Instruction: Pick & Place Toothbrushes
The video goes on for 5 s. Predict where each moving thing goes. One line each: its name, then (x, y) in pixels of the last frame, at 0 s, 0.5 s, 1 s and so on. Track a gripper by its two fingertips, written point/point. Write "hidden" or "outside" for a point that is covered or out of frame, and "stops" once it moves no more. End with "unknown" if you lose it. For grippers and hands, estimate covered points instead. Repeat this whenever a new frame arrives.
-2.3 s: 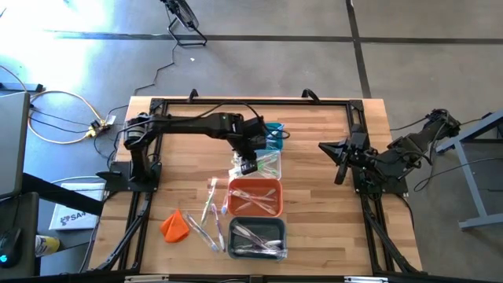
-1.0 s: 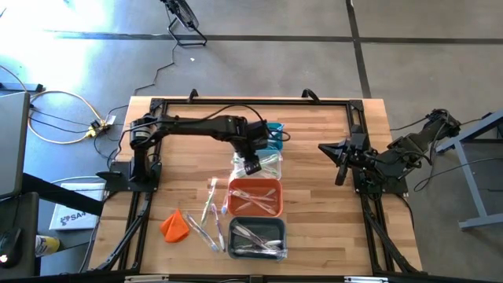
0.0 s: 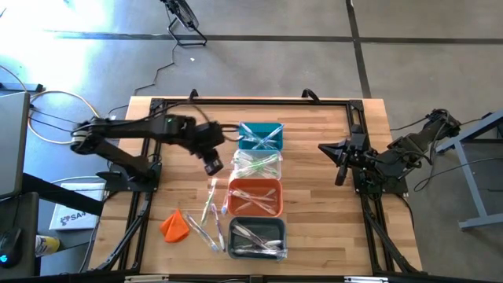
wrapped blue toothbrush: (201, 232) (201, 232) (201, 232) (201, 232) (201, 232) (201, 232) (201, 232) (201, 232) (203, 232) (203, 228) (202, 222)
wrapped pink toothbrush: (219, 227) (219, 227) (219, 227) (219, 227) (219, 227) (219, 227) (219, 227) (219, 227) (219, 227) (223, 222) (226, 218)
robot's left gripper: (219, 156)/(219, 156) (207, 172)/(207, 172) (204, 185)/(204, 185) (207, 209)/(207, 209) (205, 214)/(205, 214) (204, 228)/(204, 228) (193, 227)/(193, 227) (193, 224)/(195, 230) (194, 220)/(194, 229) (194, 220)/(194, 227) (190, 227)/(190, 228)
robot's right gripper: (319, 146)/(319, 146) (320, 144)/(320, 144) (322, 137)/(323, 137) stops

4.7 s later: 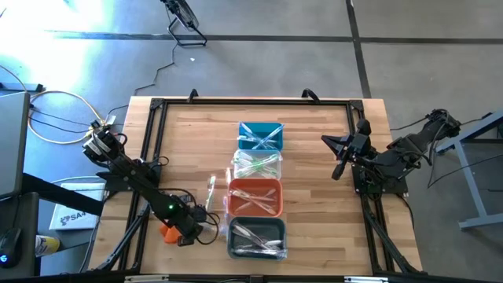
wrapped blue toothbrush: (203, 224) (201, 220) (200, 214) (201, 197) (204, 171) (231, 144) (241, 128) (249, 127) (258, 127) (263, 127) (263, 138)
robot's left gripper: (193, 223)/(193, 226) (188, 227)/(188, 229) (188, 221)/(188, 222) (189, 208)/(189, 208) (200, 182)/(200, 182) (229, 151)/(230, 152) (242, 138)/(242, 139) (258, 130)/(258, 130) (258, 131)/(258, 132) (258, 135)/(258, 136) (255, 141)/(257, 144)

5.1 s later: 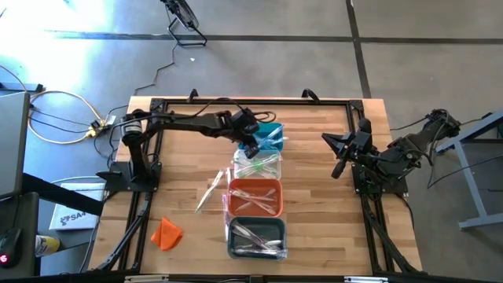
robot's left gripper: (255, 140)/(258, 144) (254, 132)/(257, 138) (242, 149)/(244, 152) (235, 160)/(235, 160) (227, 178)/(227, 178) (216, 195)/(216, 195) (209, 204)/(209, 204) (211, 210)/(211, 210) (201, 196)/(201, 196) (203, 196)/(203, 196) (200, 194)/(206, 197)

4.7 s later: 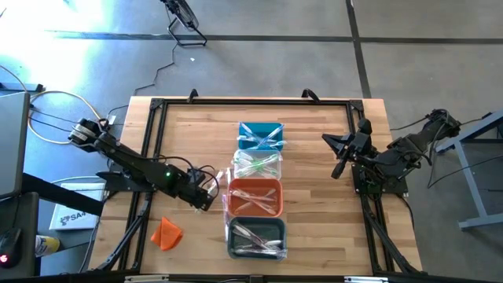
wrapped green toothbrush: (209, 192) (209, 192) (209, 192) (209, 192) (209, 192) (209, 192) (209, 193) (208, 191) (207, 185) (211, 171) (220, 155)
robot's left gripper: (201, 195)/(203, 197) (202, 195)/(209, 199) (202, 194)/(208, 198) (204, 195)/(210, 198) (201, 197)/(207, 200) (202, 201)/(207, 204) (203, 203)/(204, 204) (202, 202)/(202, 202) (201, 195)/(201, 195) (209, 181)/(210, 182) (221, 162)/(221, 163)

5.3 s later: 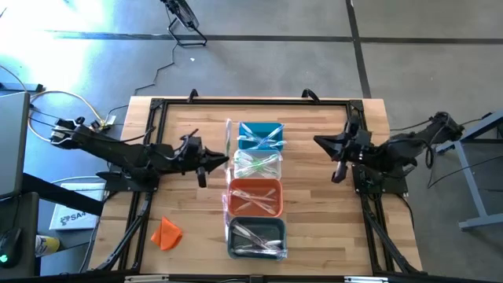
wrapped green toothbrush: (228, 150) (244, 153) (247, 154) (251, 156) (253, 159) stops
robot's left gripper: (229, 157)/(229, 158) (245, 158)/(245, 159) (248, 159)/(248, 160) (251, 161)/(251, 162) (253, 163)/(254, 164) (254, 163)/(254, 164) (253, 160)/(254, 165) (252, 160)/(254, 171) (246, 158)/(248, 169) (230, 148)/(233, 159) (229, 148)/(233, 158)
robot's right gripper: (314, 138)/(314, 138) (290, 137)/(292, 134) (267, 155)/(267, 143) (254, 157)/(253, 146) (253, 156)/(252, 150) (253, 153)/(252, 152) (253, 153)/(252, 153) (253, 154)/(253, 153) (254, 146)/(254, 145) (259, 145)/(259, 145) (258, 149)/(258, 149)

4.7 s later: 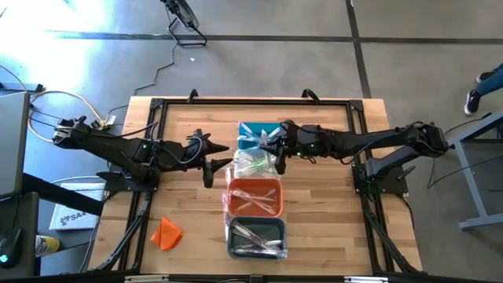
robot's left gripper: (229, 148)/(233, 158) (229, 149)/(232, 159) (229, 149)/(232, 159) (229, 149)/(232, 159) (229, 149)/(232, 159) (228, 152)/(231, 162) (228, 152)/(231, 162) (231, 151)/(233, 161) (228, 151)/(232, 159) (216, 166)/(220, 173) (207, 169)/(211, 177)
robot's right gripper: (261, 146)/(261, 146) (256, 152)/(257, 152) (257, 158)/(257, 157) (256, 167)/(257, 166) (256, 168)/(258, 160) (271, 147)/(272, 140) (289, 141)/(289, 140) (289, 144)/(289, 144) (289, 140)/(289, 140) (289, 136)/(289, 136) (273, 144)/(273, 144)

